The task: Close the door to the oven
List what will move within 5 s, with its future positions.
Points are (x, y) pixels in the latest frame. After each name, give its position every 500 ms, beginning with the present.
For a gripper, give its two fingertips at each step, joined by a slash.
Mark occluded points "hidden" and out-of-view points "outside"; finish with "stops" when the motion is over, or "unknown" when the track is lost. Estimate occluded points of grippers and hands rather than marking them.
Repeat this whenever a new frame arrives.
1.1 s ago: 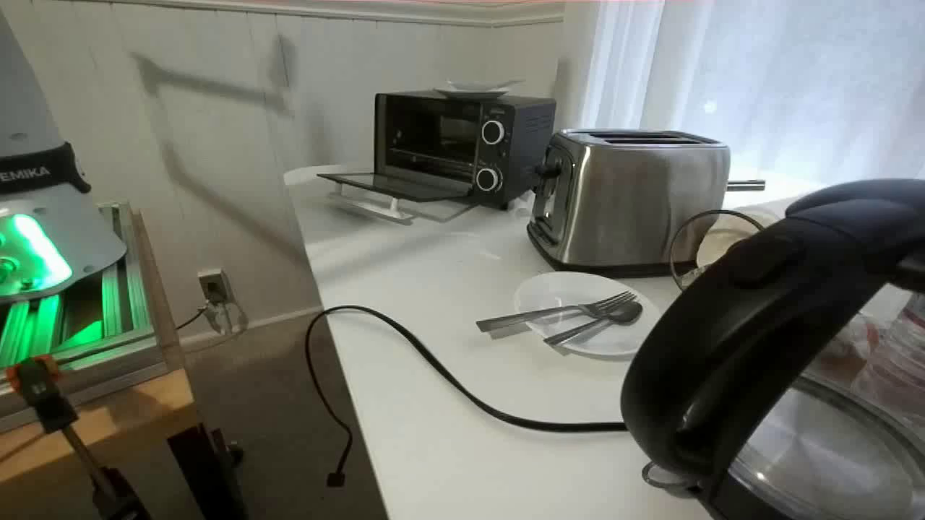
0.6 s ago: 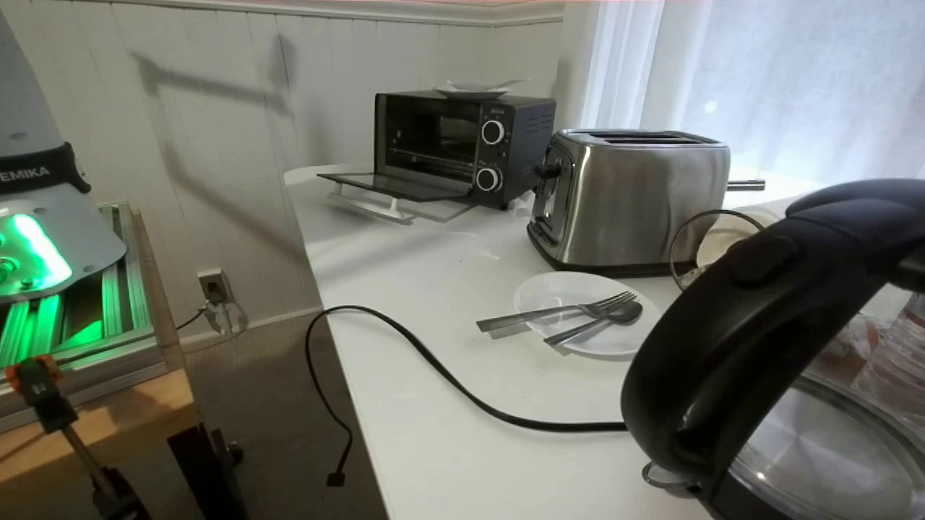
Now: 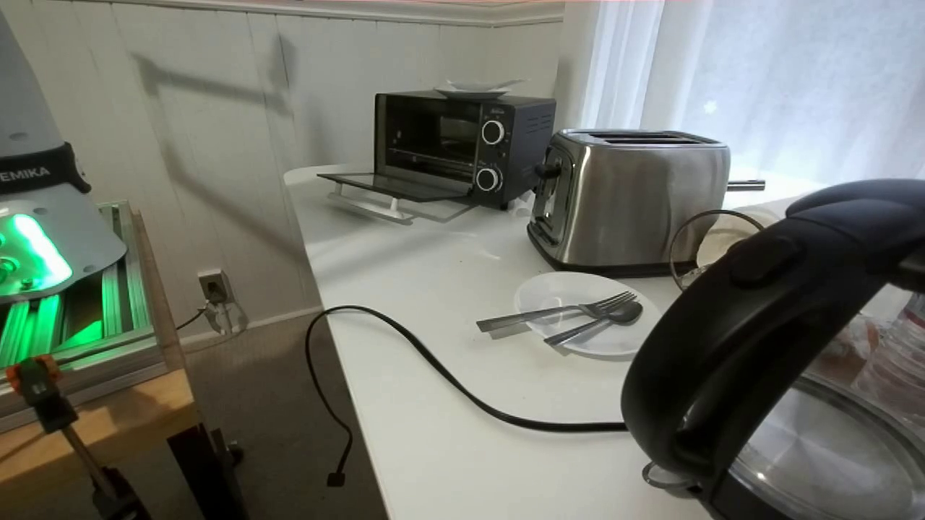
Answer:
toaster oven door with silver handle: (397, 191) (397, 191) (397, 191) (397, 191) (397, 191) (397, 191) (397, 191) (397, 190) (398, 183) (402, 165) (410, 153)
gripper: outside (340, 35)/(316, 21) (364, 90)/(342, 60) (379, 141)/(369, 107) (381, 176)/(380, 139) (397, 192)/(399, 151) (414, 206)/(420, 165) (425, 208)/(431, 167) (427, 195)/(434, 152) (429, 157)/(434, 111) (434, 138)/(436, 91)

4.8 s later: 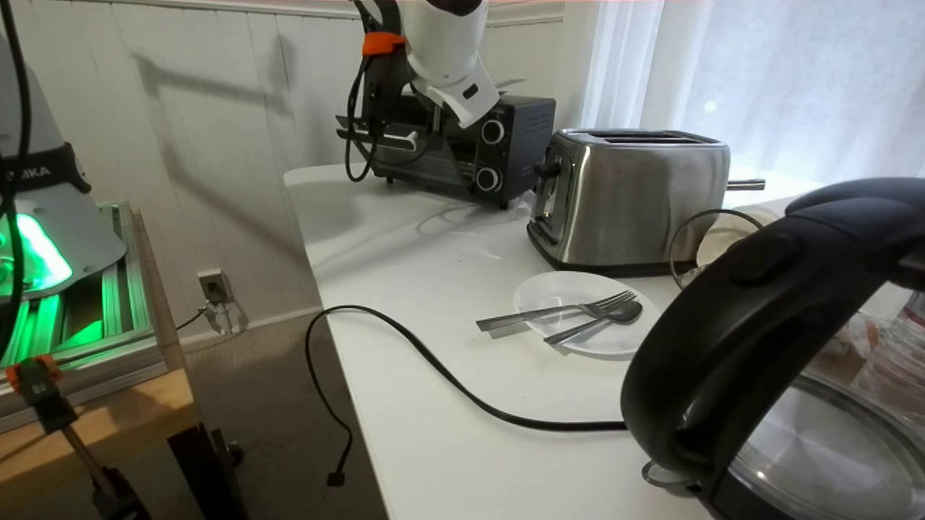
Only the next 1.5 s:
toaster oven door with silver handle: (406, 156) (416, 148) (420, 146) (423, 144)
gripper: (430, 143)/(434, 96) (442, 127)/(441, 80) (447, 120)/(444, 73) (423, 125)/(422, 83)

